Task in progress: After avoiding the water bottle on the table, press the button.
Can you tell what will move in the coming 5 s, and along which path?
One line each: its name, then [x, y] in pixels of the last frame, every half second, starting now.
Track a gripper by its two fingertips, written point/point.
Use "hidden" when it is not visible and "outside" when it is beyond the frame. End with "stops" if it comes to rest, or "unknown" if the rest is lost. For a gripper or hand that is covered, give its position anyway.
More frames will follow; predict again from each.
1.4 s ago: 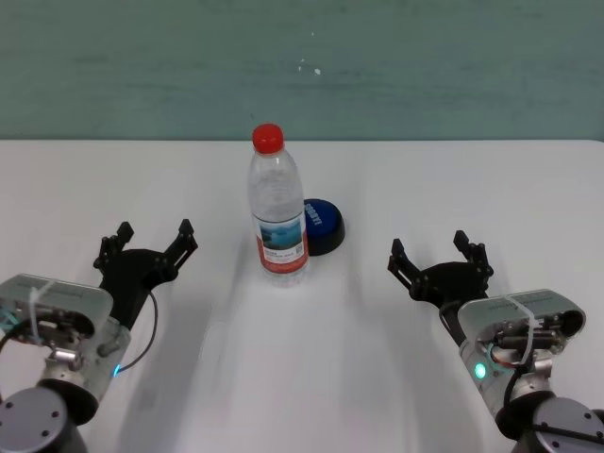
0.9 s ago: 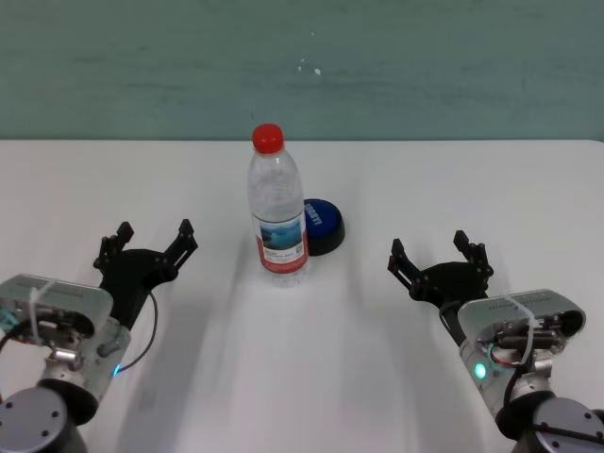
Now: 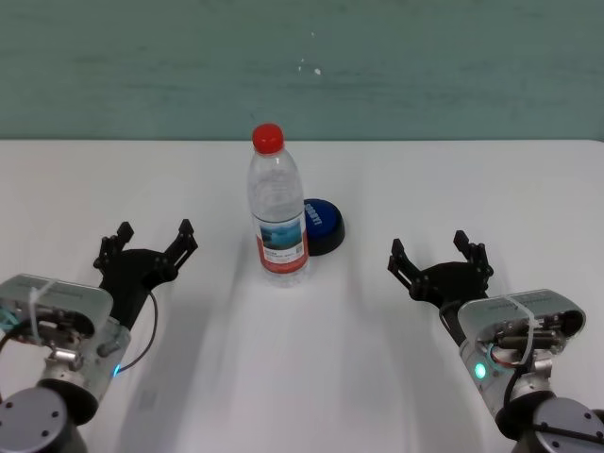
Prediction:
robot's left gripper: [108, 216]/[169, 224] [108, 216]/[169, 224] [99, 217]/[163, 227] [86, 231]/[153, 245] [99, 250]/[166, 270] [136, 257]/[196, 287] [160, 252]/[216, 287] [165, 250]/[221, 285] [165, 249]/[221, 284] [159, 243]/[215, 279] [134, 234]/[190, 272]

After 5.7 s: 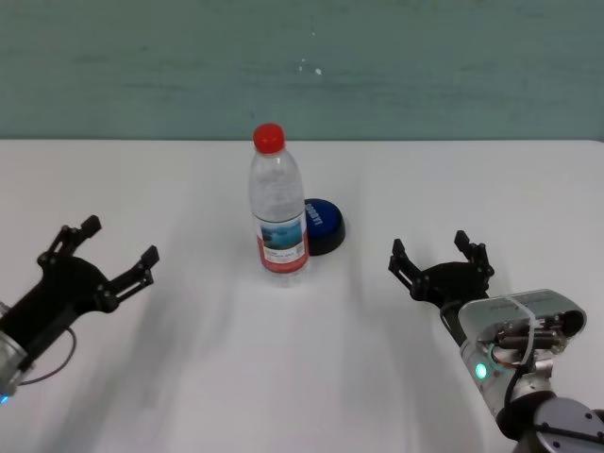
robot's left gripper: [85, 205]/[142, 241] [85, 185]/[141, 221] [112, 169]/[164, 205] [141, 157]/[189, 192] [162, 144]/[206, 179] [178, 131]/[222, 164] [188, 126]/[231, 160] [189, 127]/[232, 160] [170, 135]/[214, 170] [136, 153]/[183, 190] [114, 176]/[164, 216]

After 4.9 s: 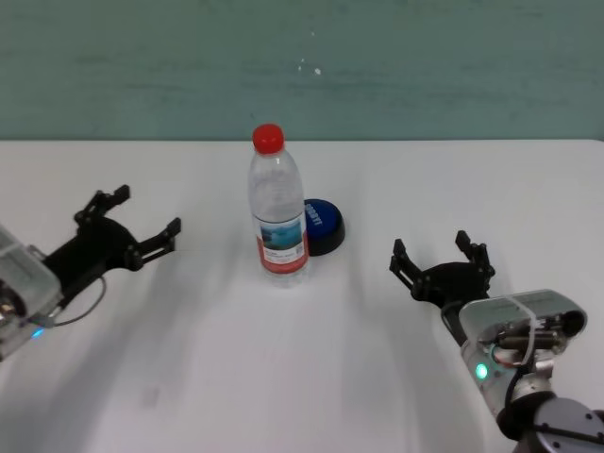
robot's left gripper: [116, 171]/[166, 211] [127, 196]/[177, 238] [173, 210]/[222, 254] [200, 212]/[250, 253] [197, 224]/[251, 262] [177, 245]/[235, 280] [157, 261]/[218, 293] [148, 272]/[210, 301] [148, 278]/[209, 308] stops

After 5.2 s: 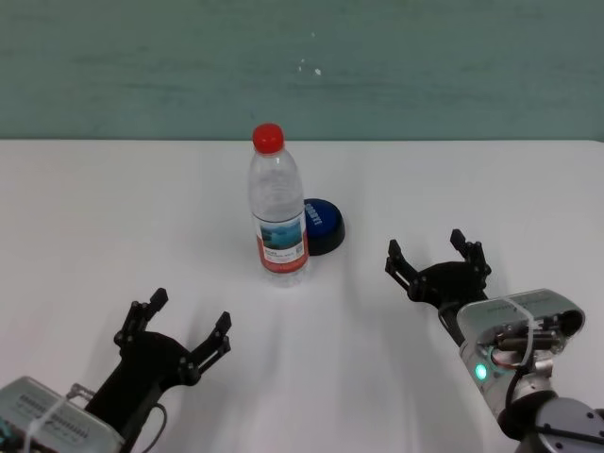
robot's right gripper: [394, 231]/[454, 222] [388, 223]/[449, 207] [382, 233]/[441, 205] [361, 258]/[417, 223] [344, 280]/[398, 243] [350, 292]/[403, 254] [369, 295]/[421, 260] [386, 289]/[438, 261] stops

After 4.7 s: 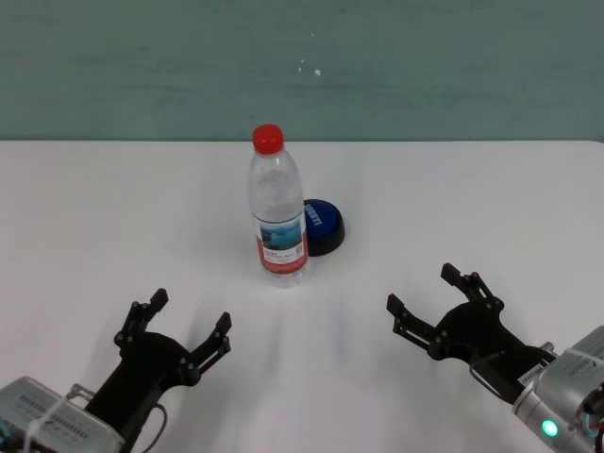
robot's right gripper: [388, 290]/[440, 262] [391, 279]/[443, 250] [404, 248]/[453, 220] [408, 217]/[456, 190] [391, 196]/[437, 171] [379, 183]/[423, 159] [361, 176]/[403, 152] [344, 174]/[385, 150] [331, 179]/[372, 155] [324, 185]/[364, 160] [318, 187]/[358, 162]

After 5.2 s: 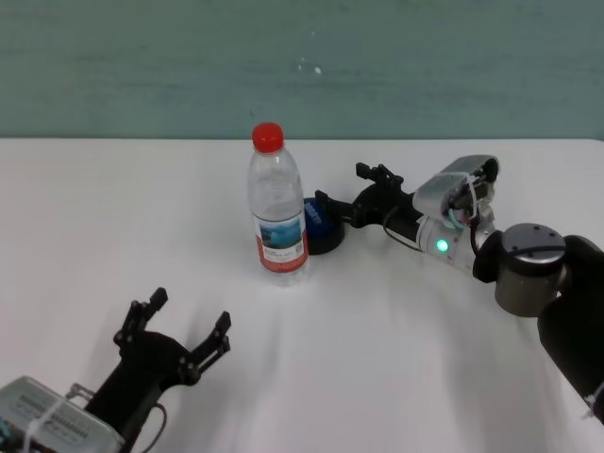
robot's right gripper: [316, 187]/[355, 163] [313, 194]/[352, 170] [312, 205]/[350, 181] [314, 194]/[353, 170] [324, 173]/[365, 149] [342, 169]/[385, 144] [373, 169]/[419, 143] [393, 178]/[442, 151] [402, 200]/[453, 175] [399, 219]/[453, 196] [385, 234]/[441, 211]

